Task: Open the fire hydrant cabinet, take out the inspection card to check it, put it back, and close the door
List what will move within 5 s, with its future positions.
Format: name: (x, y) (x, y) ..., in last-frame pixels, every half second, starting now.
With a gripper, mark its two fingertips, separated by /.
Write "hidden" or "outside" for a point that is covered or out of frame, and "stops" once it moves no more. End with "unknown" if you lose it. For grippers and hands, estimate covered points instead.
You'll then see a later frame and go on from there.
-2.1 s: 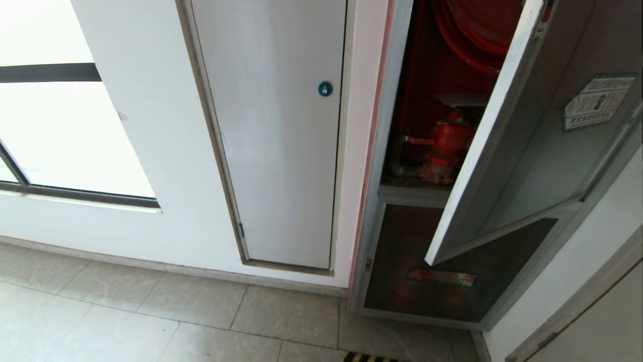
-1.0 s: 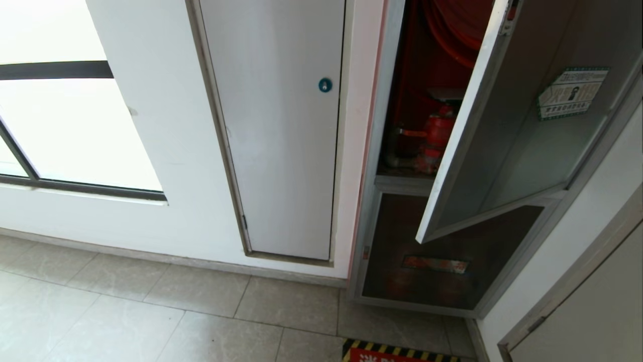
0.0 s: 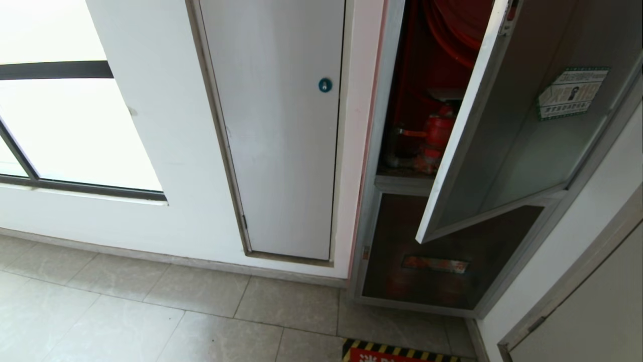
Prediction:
black robot gripper: outside outside (555, 196)/(556, 200) (474, 127)/(475, 131) (430, 87)/(430, 91) (426, 86)/(426, 90) (423, 92)/(423, 96) (422, 89)/(422, 93) (420, 88)/(420, 92) (427, 86)/(427, 90) (432, 87)/(432, 91)

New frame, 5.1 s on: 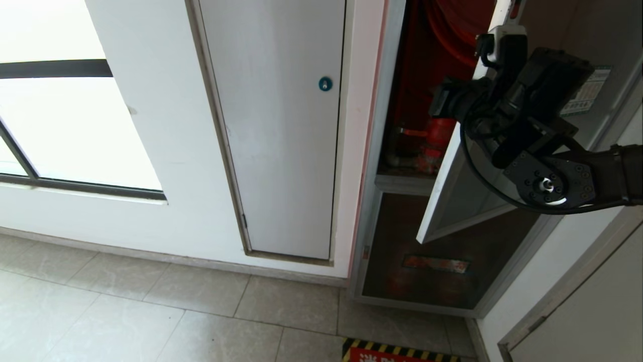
frosted glass cabinet door: (527, 101) (530, 101) (537, 104) (546, 109) (561, 125) (577, 141) (586, 158) (595, 175) (605, 187) (615, 192) (622, 190)
black robot gripper: (433, 87)/(433, 92) (437, 87)/(437, 91) (443, 92)/(443, 96) (454, 96)/(454, 100) (484, 104)/(484, 108) (515, 113)/(515, 117) (546, 118)/(546, 122) (577, 122)/(577, 126) (611, 135)/(611, 139) outside outside

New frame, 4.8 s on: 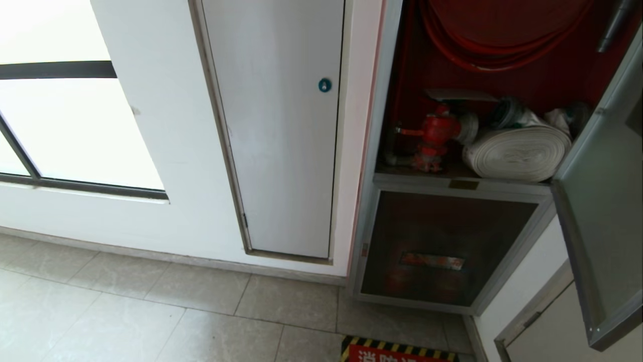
frosted glass cabinet door: (620, 193) (625, 185) (625, 177) stops

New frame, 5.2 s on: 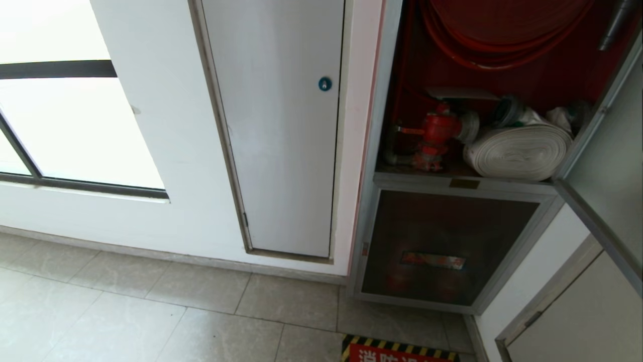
frosted glass cabinet door: (625, 174) (631, 185) (637, 207) hidden hidden hidden hidden hidden hidden hidden hidden
inspection card in plastic sleeve: (464, 94) (477, 100) (498, 112) (523, 126) (558, 144) (592, 165) (606, 174) stops

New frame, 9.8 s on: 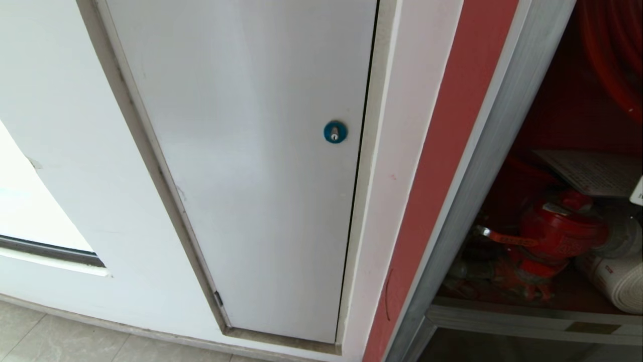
inspection card in plastic sleeve: (605, 174) (613, 169) (617, 172) (618, 182) (619, 181) (615, 193) (604, 248) (587, 254) (568, 216) (549, 179) (537, 156)
black robot gripper: outside outside outside outside outside outside (627, 319)/(628, 324) (599, 348)/(602, 353) (564, 325)/(566, 330) (529, 302)/(531, 307) (507, 288)/(510, 294)

